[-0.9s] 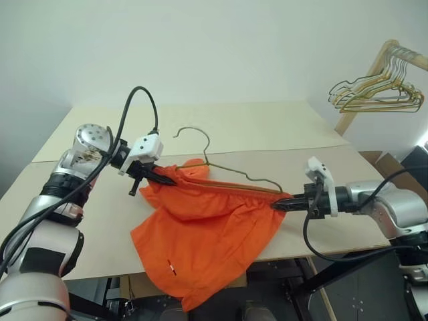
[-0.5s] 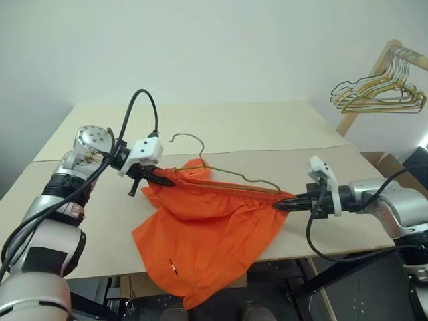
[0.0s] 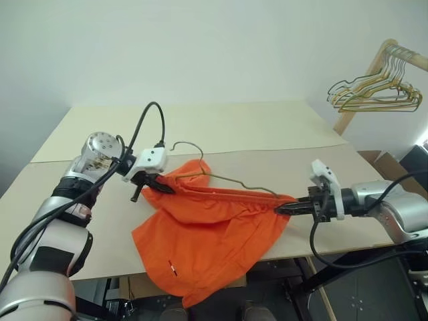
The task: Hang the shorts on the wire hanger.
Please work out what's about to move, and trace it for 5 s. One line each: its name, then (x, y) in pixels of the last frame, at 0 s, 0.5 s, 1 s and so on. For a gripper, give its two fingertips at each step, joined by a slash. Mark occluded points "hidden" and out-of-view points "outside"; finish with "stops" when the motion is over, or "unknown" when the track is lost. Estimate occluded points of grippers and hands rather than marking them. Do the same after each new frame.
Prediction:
orange shorts: (207, 230) (208, 232) (195, 230) (200, 227) (213, 222) (217, 222) (217, 219) (240, 214) (284, 202) (346, 189) (381, 193)
gold wire hanger: (213, 180) (213, 187) (192, 184) (194, 181) (203, 174) (211, 170) (217, 159) (270, 156) (338, 154) (409, 146) hidden
left gripper: (175, 193)/(174, 189) (176, 185)/(175, 181) (155, 190)/(155, 186) (160, 190)/(159, 186) (171, 185)/(171, 181) (178, 181)/(177, 177) (181, 175)/(180, 171) (199, 141)/(189, 118) (227, 124)/(208, 95) (239, 116)/(219, 89) (243, 116)/(224, 88)
right gripper: (274, 211)/(276, 208) (276, 219)/(278, 217) (279, 215)/(281, 208) (269, 198)/(274, 179) (244, 195)/(252, 171) (243, 194)/(245, 179) (245, 193)/(247, 185) (277, 203)/(280, 197) (325, 205)/(328, 200) (380, 195)/(382, 190) (416, 192)/(419, 187)

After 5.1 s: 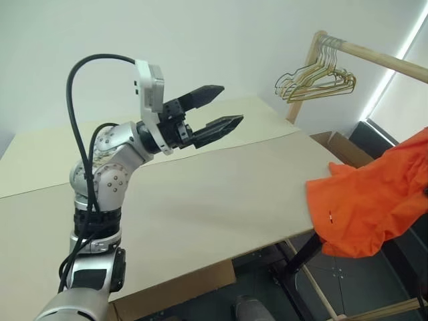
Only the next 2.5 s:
orange shorts: (387, 195) (393, 203) (400, 223) (403, 227) (412, 245) (421, 251)
left gripper: (243, 116)/(225, 88) (240, 117)/(221, 88) (234, 118)/(214, 89) (223, 124)/(201, 97) (187, 158)/(165, 133) (177, 182)/(156, 156)
right gripper: (423, 191)/(425, 187) outside outside outside (263, 127)/(290, 108) (251, 165)/(268, 146)

